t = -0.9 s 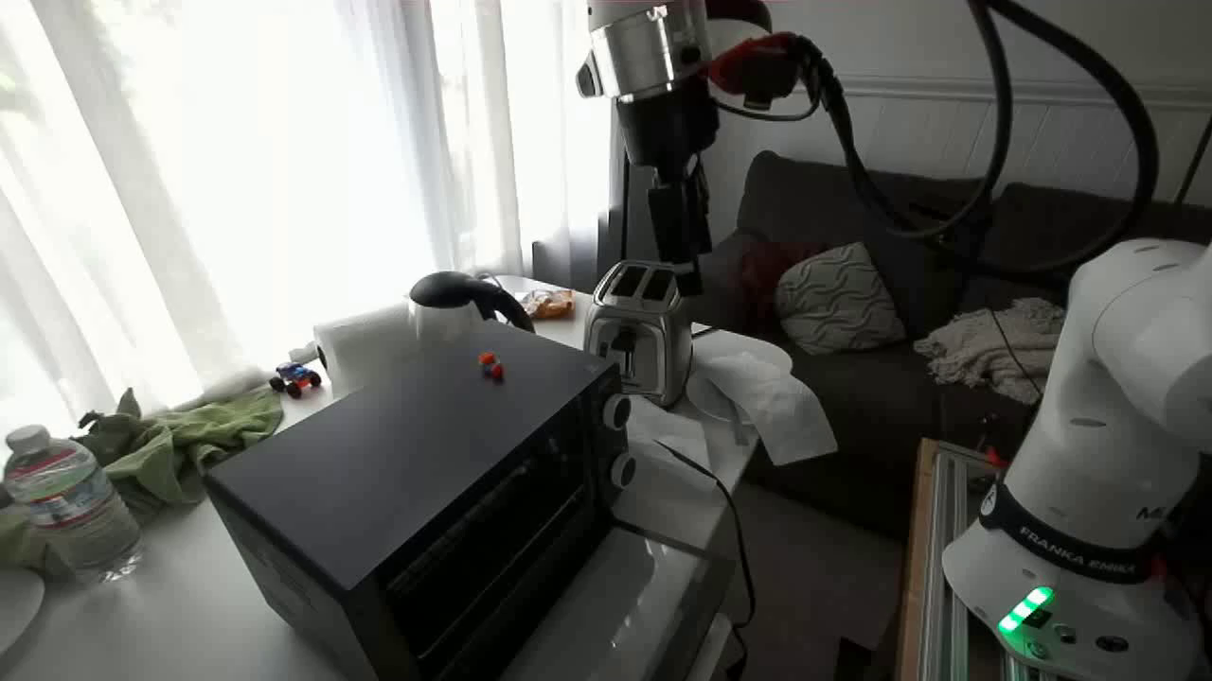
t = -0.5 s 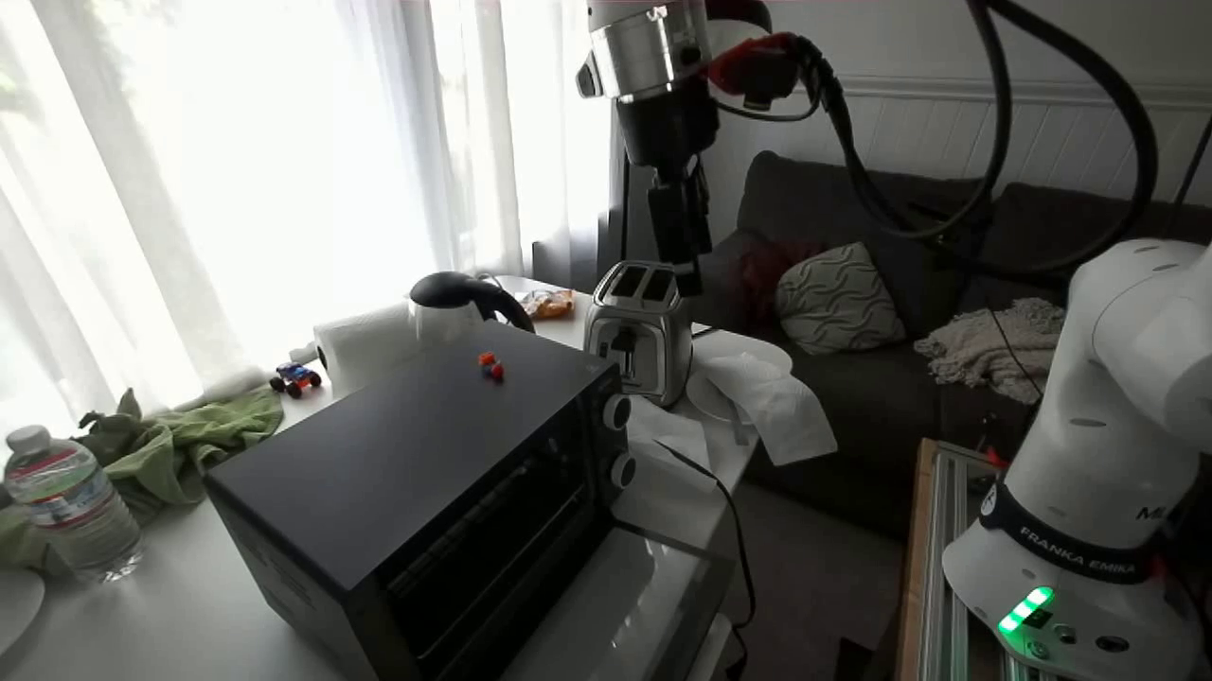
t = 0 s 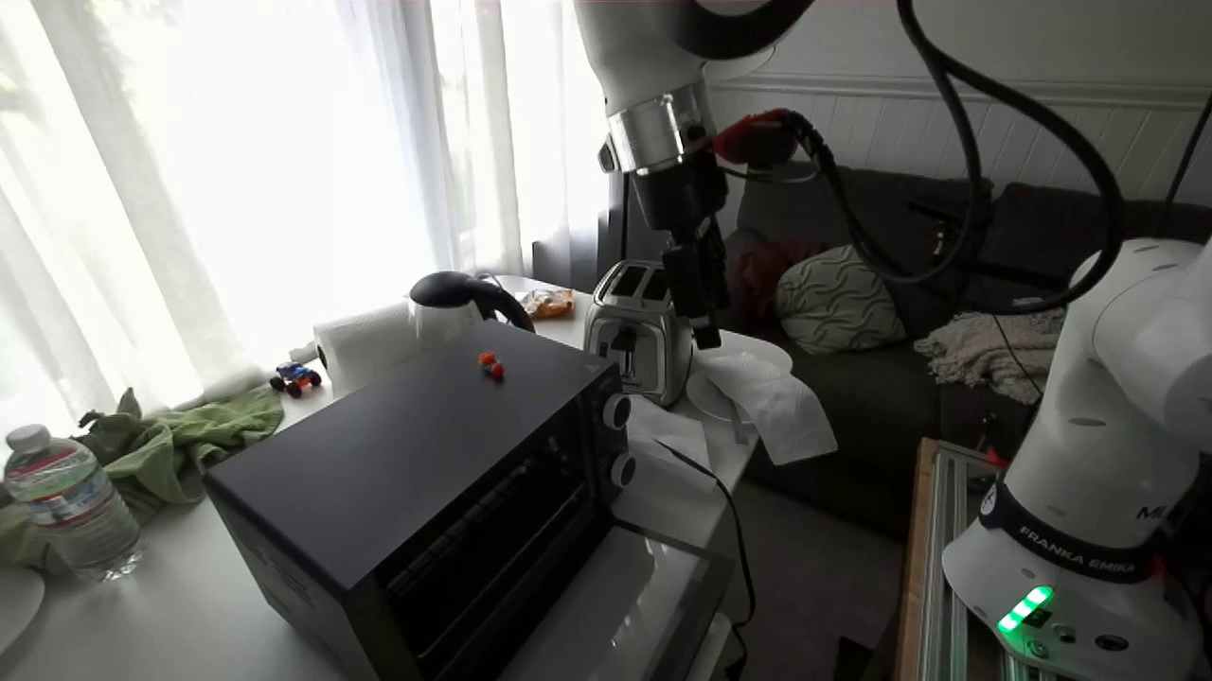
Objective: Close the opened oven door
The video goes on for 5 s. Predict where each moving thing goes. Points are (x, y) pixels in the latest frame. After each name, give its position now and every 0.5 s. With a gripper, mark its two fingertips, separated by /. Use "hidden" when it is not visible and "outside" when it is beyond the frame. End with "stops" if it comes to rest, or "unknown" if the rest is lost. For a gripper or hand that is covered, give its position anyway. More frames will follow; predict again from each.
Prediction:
gripper: (721, 307)/(710, 344) (716, 397)/(693, 428) (719, 408)/(694, 436) (693, 437)/(672, 448) (701, 460)/(686, 465) (719, 482)/(706, 482) (720, 501)/(704, 496) (681, 525)/(660, 520) (666, 548)/(640, 540) (659, 570)/(637, 555) (656, 559)/(637, 525)

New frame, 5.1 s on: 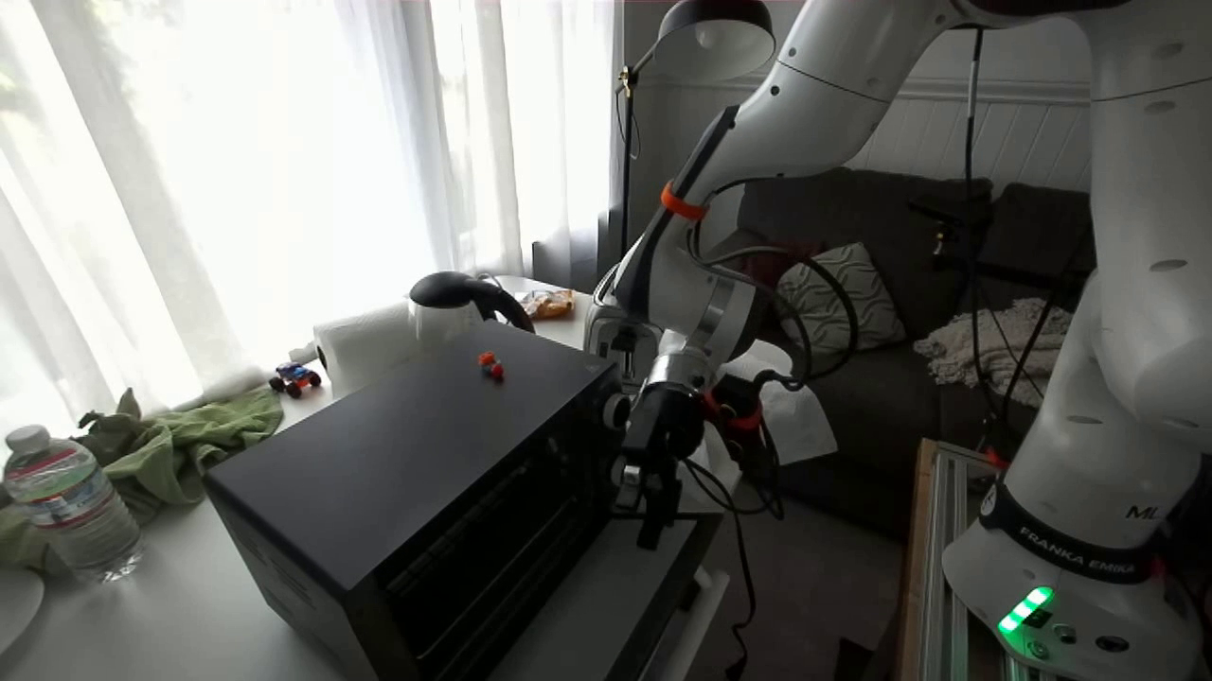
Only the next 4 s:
glass oven door with silver handle: (614, 615) (578, 590) (549, 566) (521, 543) (508, 532) stops
gripper: (653, 554)/(633, 515) (625, 527)/(605, 470) (626, 489)/(613, 425) (627, 453)/(614, 400) (628, 421)/(596, 392) (657, 419)/(617, 422) (709, 372)/(671, 390) (707, 359)/(672, 377) (686, 309)/(656, 324)

